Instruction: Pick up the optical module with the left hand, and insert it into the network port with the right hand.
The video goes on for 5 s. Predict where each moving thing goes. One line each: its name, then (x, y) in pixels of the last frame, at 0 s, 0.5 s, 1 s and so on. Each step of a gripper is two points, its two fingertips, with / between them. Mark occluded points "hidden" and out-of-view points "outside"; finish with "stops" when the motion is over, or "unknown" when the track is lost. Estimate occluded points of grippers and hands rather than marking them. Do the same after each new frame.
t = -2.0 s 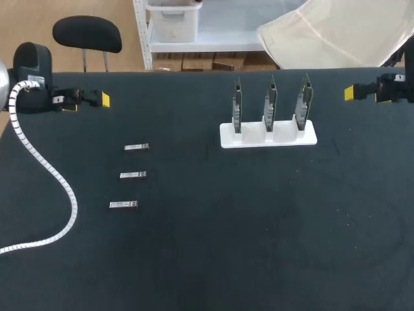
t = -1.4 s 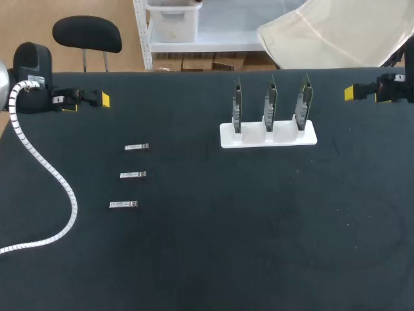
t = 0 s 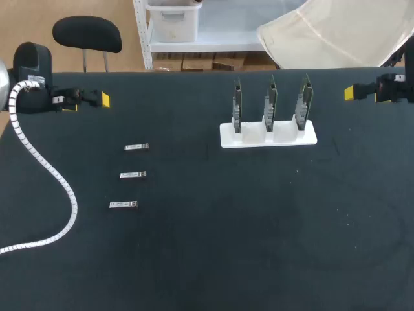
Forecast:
robot's left gripper: (76, 107)/(106, 103) (75, 104)/(105, 108) (84, 104)/(105, 125) (84, 96)/(102, 119) (86, 93)/(102, 121) (113, 105)/(113, 138) (121, 120)/(116, 149) (124, 129)/(121, 156) (124, 132)/(124, 159) (125, 135)/(127, 161) (126, 136)/(128, 162)

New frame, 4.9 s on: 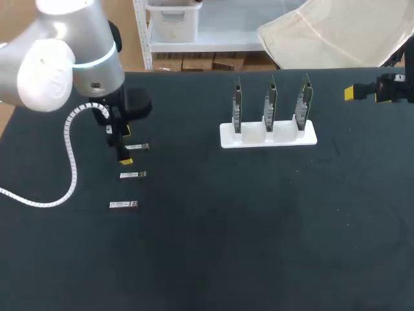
silver optical module: (136, 147) (136, 147) (136, 147) (136, 147) (136, 147) (142, 130) (147, 93) (149, 67) (168, 54) (209, 36) (229, 40)
robot's left gripper: (126, 136)/(128, 162) (127, 136)/(128, 163) (127, 138)/(128, 164) (129, 138)/(131, 164) (128, 148)/(129, 155) (131, 141)/(132, 144) (145, 86)/(147, 89) (140, 75)/(141, 79) (168, 58)/(169, 61) (211, 42)/(211, 46) (229, 51)/(229, 55)

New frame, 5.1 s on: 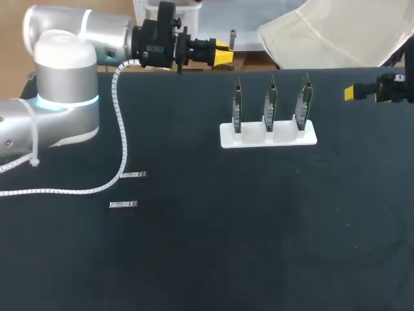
silver optical module: (232, 41) (235, 48) (240, 53) (242, 57) (241, 59) stops
robot's left gripper: (232, 52)/(232, 55) (236, 59)/(235, 62) (240, 62)/(240, 66) (242, 67)/(242, 70) (242, 71)/(242, 74) stops
robot's right gripper: (348, 96)/(376, 99) (348, 96)/(376, 99) (348, 96)/(376, 99) (348, 96)/(376, 99) (348, 96)/(376, 99) (348, 96)/(376, 99) (352, 85)/(380, 82) (314, 60)/(335, 45) (298, 53)/(312, 40) (289, 72)/(290, 51) (278, 70)/(275, 47)

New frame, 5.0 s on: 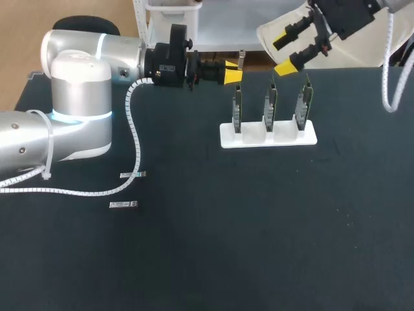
robot's left gripper: (241, 72)/(241, 75) (241, 72)/(241, 75) (241, 72)/(241, 75) (241, 72)/(241, 75) (241, 72)/(241, 75) (241, 72)/(241, 75) (240, 67)/(241, 79) (237, 60)/(238, 82) (220, 71)/(223, 96) (211, 83)/(217, 106) (218, 79)/(222, 103)
robot's right gripper: (278, 70)/(275, 47) (261, 68)/(254, 46) (250, 65)/(244, 45) (244, 65)/(239, 45) (241, 62)/(238, 45) (239, 56)/(239, 53) (239, 55)/(239, 52) (242, 56)/(242, 52) (243, 57)/(242, 54) stops

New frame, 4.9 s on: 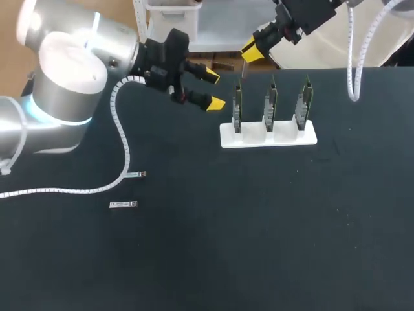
silver optical module: (245, 67) (246, 67) (245, 73) (240, 78) (239, 78) (238, 78) (239, 75) (239, 79) stops
robot's right gripper: (245, 57)/(244, 54) (246, 57)/(246, 54) (245, 63)/(244, 60) (239, 69)/(238, 65) stops

